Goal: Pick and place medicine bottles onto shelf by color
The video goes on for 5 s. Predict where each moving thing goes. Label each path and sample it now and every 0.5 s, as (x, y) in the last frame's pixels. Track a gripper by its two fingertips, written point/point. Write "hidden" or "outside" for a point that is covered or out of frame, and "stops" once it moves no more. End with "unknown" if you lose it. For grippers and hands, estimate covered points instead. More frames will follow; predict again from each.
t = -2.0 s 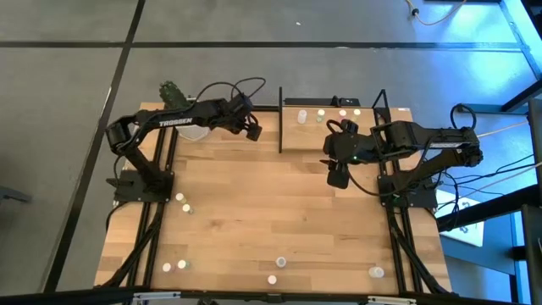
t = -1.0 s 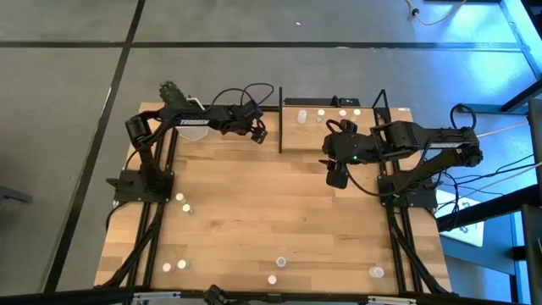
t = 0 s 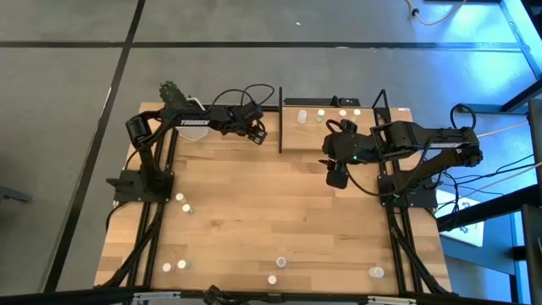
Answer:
robot's left gripper: (248, 128)/(255, 132) (249, 128)/(254, 131) (248, 130)/(252, 132) (249, 139)/(252, 142) (251, 166)/(254, 171) (259, 182)/(262, 187) (278, 188)/(280, 193) (283, 191)/(284, 196) (283, 196)/(284, 201) (286, 194)/(287, 199) (288, 197)/(289, 202)
robot's right gripper: (320, 161)/(323, 148) (320, 161)/(323, 148) (320, 161)/(323, 148) (319, 161)/(322, 148) (319, 161)/(322, 148) (318, 160)/(321, 147) (321, 187)/(318, 174) (328, 201)/(323, 187) stops

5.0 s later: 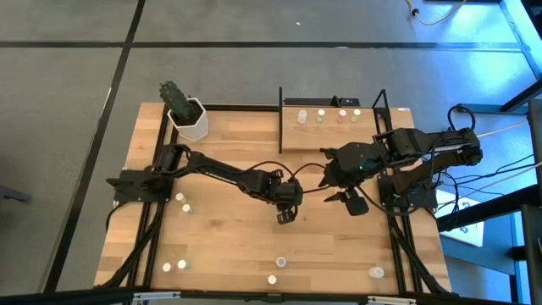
robot's left gripper: (288, 197)/(289, 202) (287, 194)/(290, 205) (288, 194)/(291, 205) (287, 182)/(291, 194) (274, 170)/(280, 183) (256, 165)/(264, 178) (254, 171)/(262, 184) stops
robot's right gripper: (325, 201)/(320, 188) (325, 201)/(320, 188) (325, 201)/(319, 188) (324, 201)/(319, 188) (318, 201)/(314, 187) (307, 199)/(303, 186) (291, 207)/(288, 195) (288, 207)/(285, 195) (284, 203)/(283, 192) (285, 203)/(283, 192) (288, 202)/(287, 191)

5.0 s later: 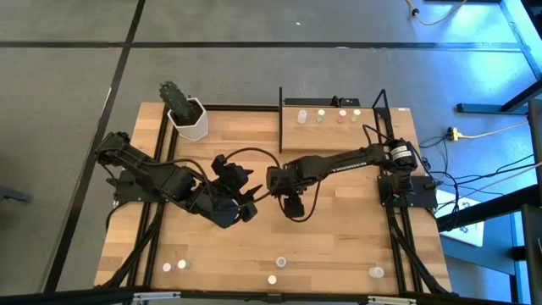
robot's right gripper: (288, 202)/(287, 191) (287, 202)/(286, 191) (287, 201)/(286, 190) (286, 201)/(285, 190) (285, 196)/(285, 185) (291, 195)/(291, 184) (290, 196)/(291, 185) (289, 197)/(290, 186) (289, 194)/(289, 189) (294, 188)/(295, 182) (315, 162)/(318, 156)

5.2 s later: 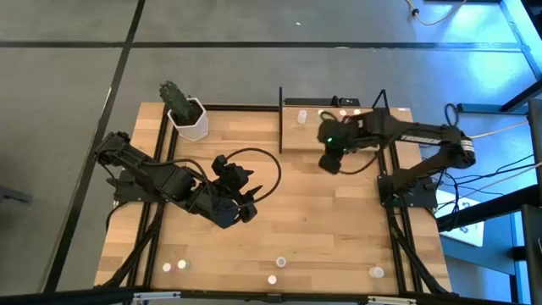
robot's left gripper: (254, 173)/(262, 186) (254, 173)/(262, 185) (254, 171)/(262, 184) (255, 163)/(264, 175) stops
robot's right gripper: (328, 150)/(331, 144) (346, 134)/(351, 129) (349, 136)/(355, 133) (350, 131)/(356, 130) (352, 131)/(357, 127) (355, 133)/(358, 128) stops

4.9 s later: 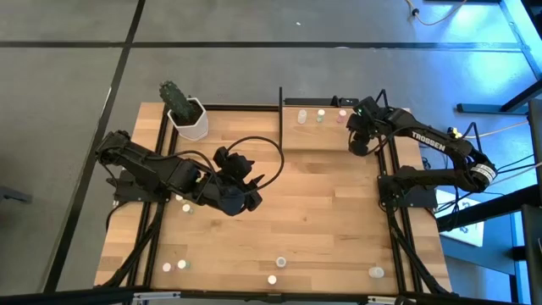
robot's left gripper: (255, 163)/(264, 175) (255, 163)/(264, 175) (255, 163)/(264, 175) (255, 163)/(264, 175) (255, 163)/(264, 175) (255, 163)/(264, 175) (253, 163)/(262, 174) (249, 157)/(258, 168) (249, 153)/(258, 165) (248, 145)/(258, 156) (248, 144)/(258, 155)
robot's right gripper: (355, 136)/(358, 131) (354, 138)/(358, 130) (353, 136)/(357, 129) (353, 133)/(358, 125) (345, 135)/(347, 126) (355, 153)/(358, 145) (358, 156)/(360, 154) (354, 151)/(354, 151) (354, 149)/(354, 149) (357, 142)/(357, 142) (357, 141)/(357, 141)

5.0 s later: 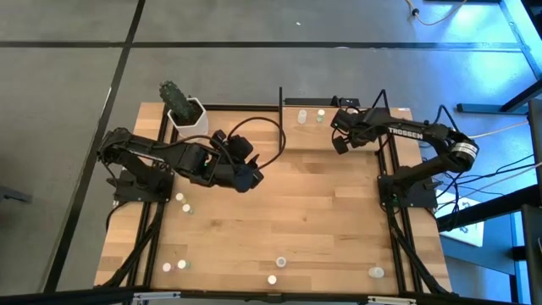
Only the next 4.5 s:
robot's left gripper: (248, 144)/(258, 155) (248, 144)/(258, 155) (248, 144)/(258, 155) (249, 146)/(258, 156) (249, 145)/(258, 156) (249, 145)/(258, 156) (246, 150)/(256, 161) (234, 179)/(240, 192) (224, 199)/(230, 212) (217, 213)/(225, 224)
robot's right gripper: (357, 141)/(357, 141) (357, 136)/(357, 136) (357, 135)/(357, 135) (362, 135)/(362, 134) (359, 132)/(359, 132) (357, 131)/(357, 131) (338, 159)/(338, 158) (335, 189)/(335, 189) (331, 191)/(331, 191) (330, 196)/(330, 194)

